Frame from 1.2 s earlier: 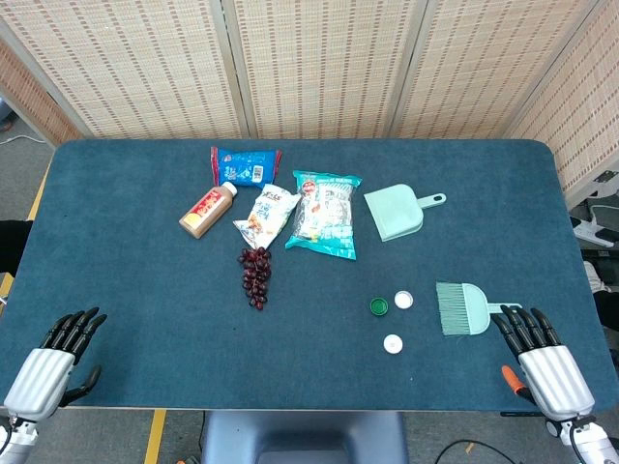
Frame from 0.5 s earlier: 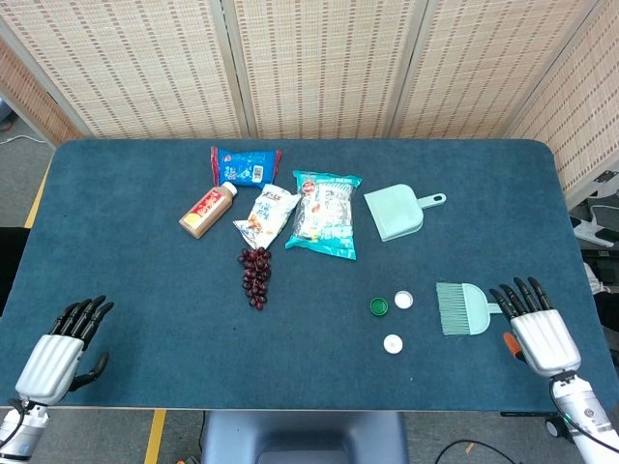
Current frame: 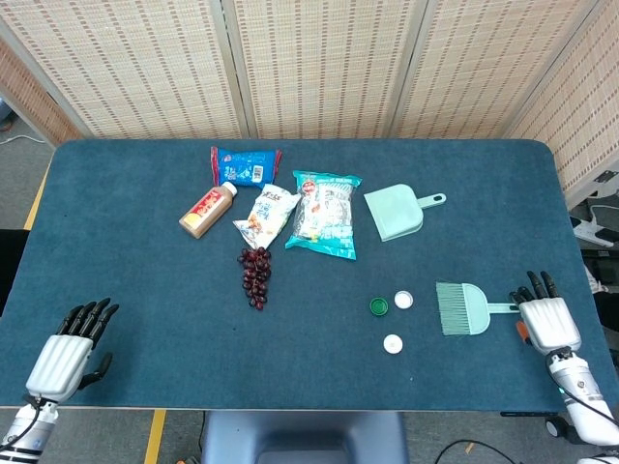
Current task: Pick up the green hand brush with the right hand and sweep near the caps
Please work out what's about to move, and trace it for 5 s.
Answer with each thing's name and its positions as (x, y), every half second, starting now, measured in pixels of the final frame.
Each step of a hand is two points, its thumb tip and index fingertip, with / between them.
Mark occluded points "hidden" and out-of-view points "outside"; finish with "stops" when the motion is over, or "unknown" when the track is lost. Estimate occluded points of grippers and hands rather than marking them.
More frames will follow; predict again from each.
green hand brush: (470, 309) (470, 309) (471, 309) (470, 308) (461, 304) (421, 315) (384, 331) (381, 334) (398, 320) (419, 302) (449, 283)
green bottle cap: (378, 306) (378, 306) (378, 306) (378, 306) (378, 306) (378, 306) hidden (378, 306) (380, 303) (384, 292) (385, 286)
right robot hand: (518, 323)/(511, 295) (506, 319)/(500, 294) (504, 318)/(498, 295) (503, 316)/(497, 293) (497, 310)/(490, 288) (457, 308)/(442, 290) (415, 315)/(403, 303) (412, 316)/(414, 304) (431, 301)/(431, 291) (452, 284)/(451, 274) (481, 267)/(480, 257)

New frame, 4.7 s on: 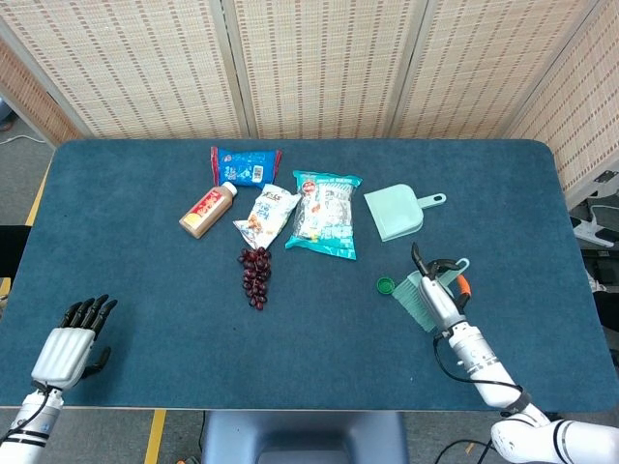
green hand brush: (428, 294) (462, 276) (488, 268) (433, 281) (383, 288) (379, 285) (409, 278) (447, 270) (476, 262) (464, 263) (431, 295)
green bottle cap: (385, 286) (385, 286) (385, 286) hidden hidden hidden hidden hidden (457, 245) stops
left robot hand: (108, 347)/(116, 301) (113, 349)/(122, 303) (115, 350)/(125, 304) (116, 348)/(125, 302) (114, 347)/(122, 300) (112, 346)/(121, 300) (113, 346)/(123, 300) (117, 348)/(127, 303) (121, 351)/(131, 306) stops
right robot hand: (460, 276)/(459, 267) (494, 260)/(494, 250) (525, 253)/(527, 244) (475, 264)/(482, 254) (422, 271)/(428, 261) (413, 270)/(415, 259) (441, 262)/(442, 253) (481, 256)/(482, 246) (513, 250)/(517, 240) (499, 256)/(492, 242) (463, 289)/(448, 275)

